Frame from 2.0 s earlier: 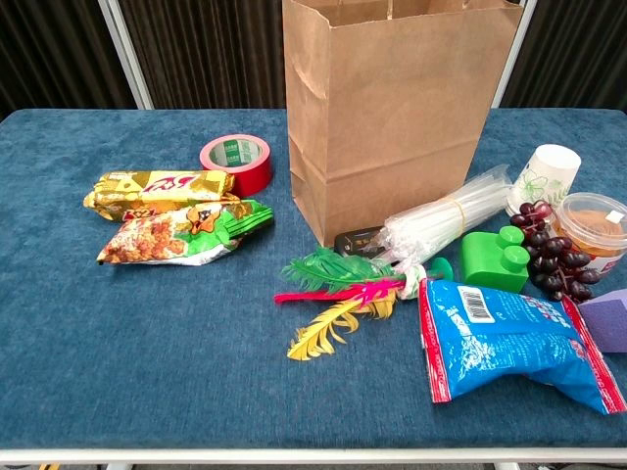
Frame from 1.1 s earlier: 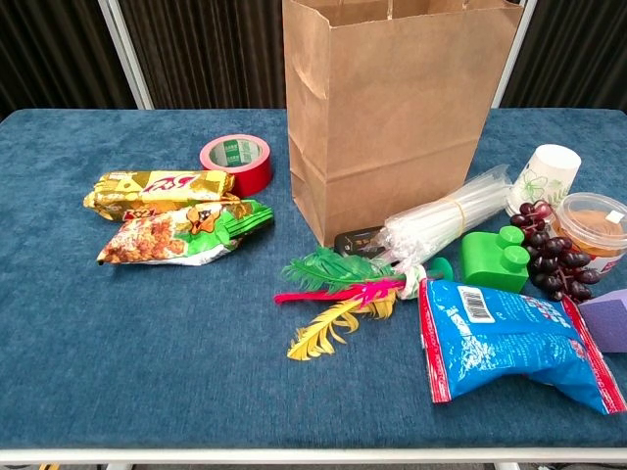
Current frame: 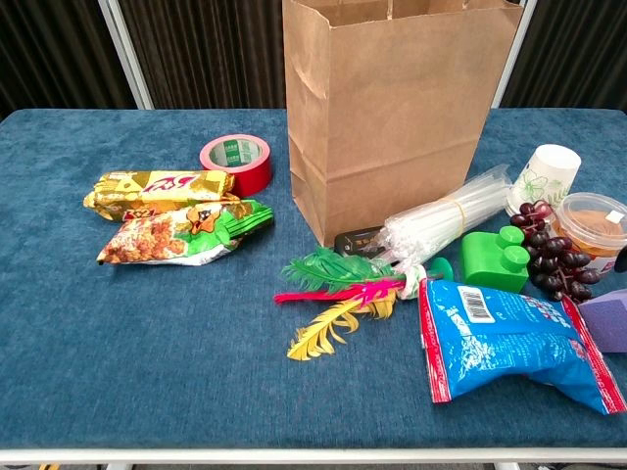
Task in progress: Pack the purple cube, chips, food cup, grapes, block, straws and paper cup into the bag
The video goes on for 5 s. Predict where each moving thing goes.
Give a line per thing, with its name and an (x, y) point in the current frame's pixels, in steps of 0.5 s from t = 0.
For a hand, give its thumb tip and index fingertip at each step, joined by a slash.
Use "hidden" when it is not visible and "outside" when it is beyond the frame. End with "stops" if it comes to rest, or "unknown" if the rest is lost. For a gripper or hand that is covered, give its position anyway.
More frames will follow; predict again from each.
purple foam cube: (611, 321) (611, 321) (607, 306) (612, 171) hidden hidden hidden hidden hidden hidden hidden
right robot hand: (625, 338)/(618, 270) (625, 338)/(601, 272) (625, 328)/(605, 280) outside outside outside outside outside outside outside (625, 284)/(613, 209)

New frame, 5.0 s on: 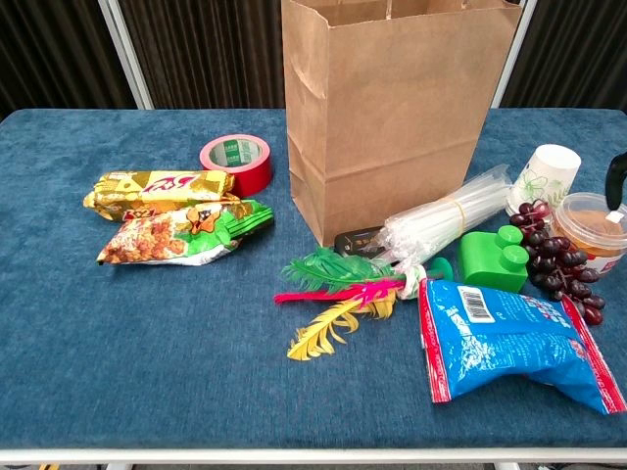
blue chips bag: (512, 342) (512, 342) (512, 342) (510, 344) (510, 344) (513, 348) (530, 264) (566, 10) hidden hidden hidden
right robot hand: (625, 284)/(613, 209) (606, 369)/(535, 292) (579, 368)/(506, 275) (563, 349)/(494, 249) (551, 371)/(483, 273) (527, 385)/(475, 303) (512, 339)/(489, 269) outside outside outside outside

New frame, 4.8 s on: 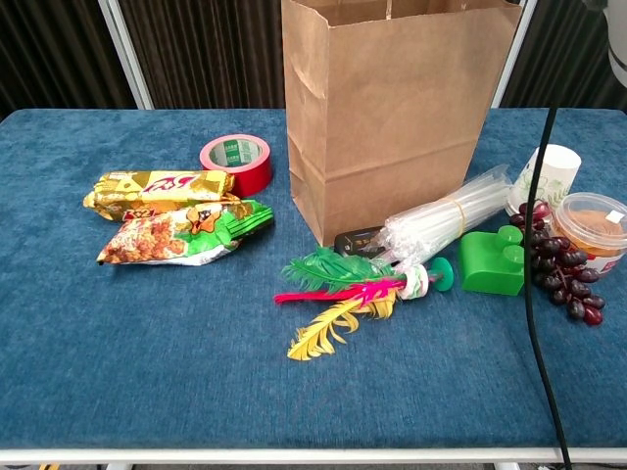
right robot hand: outside outside outside outside outside outside outside (625, 262)/(610, 197) (619, 250)/(582, 185) (606, 251)/(565, 189) (598, 257)/(562, 198)

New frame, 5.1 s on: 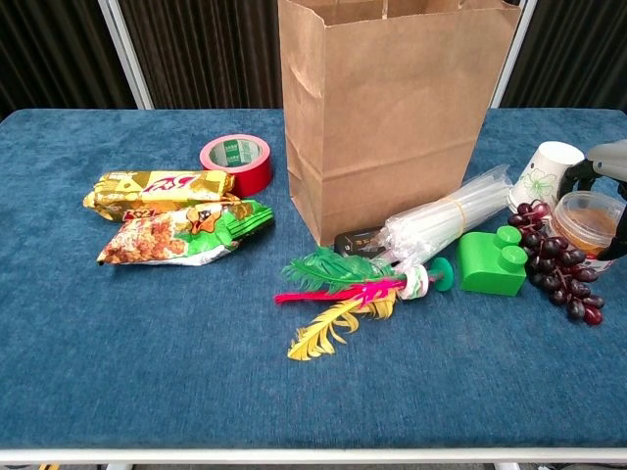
clear plastic food cup: (588, 231) (595, 198) (608, 57) hidden (427, 1) (426, 5) hidden hidden hidden hidden hidden
right robot hand: (597, 258)/(561, 200) (618, 223)/(578, 163) outside outside outside outside outside outside outside (623, 273)/(558, 216) (608, 251)/(546, 185)

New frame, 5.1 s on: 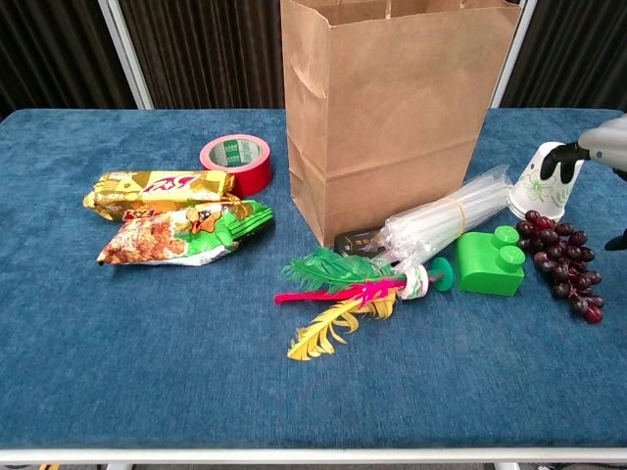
bunch of dark grapes: (562, 259) (562, 259) (562, 259) (562, 259) (562, 259) (563, 260) (570, 240) (553, 130) (510, 1) hidden (386, 2)
right robot hand: (605, 247)/(544, 178) (620, 223)/(524, 172) (617, 252)/(530, 205) (577, 271)/(502, 226) (584, 261)/(513, 225) (582, 273)/(520, 240) (586, 248)/(539, 221) (589, 176)/(538, 143) outside outside outside

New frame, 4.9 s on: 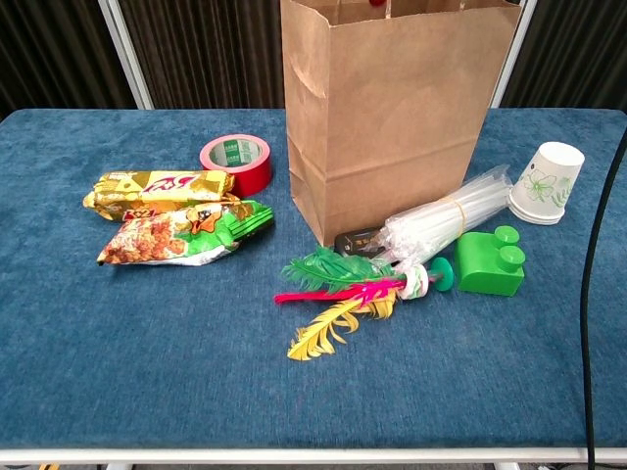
bunch of dark grapes: (377, 1) (419, 6) hidden hidden hidden hidden hidden hidden hidden hidden hidden
green toy block: (490, 262) (490, 262) (490, 262) (490, 262) (490, 262) (490, 262) (490, 262) (488, 259) (483, 255) (481, 252) (485, 244)
right robot hand: outside outside outside outside (586, 211)/(534, 148) (560, 255)/(511, 195) (535, 284)/(490, 227) (516, 290)/(475, 234) (507, 292)/(466, 234) (503, 291)/(462, 233) (505, 281)/(467, 224)

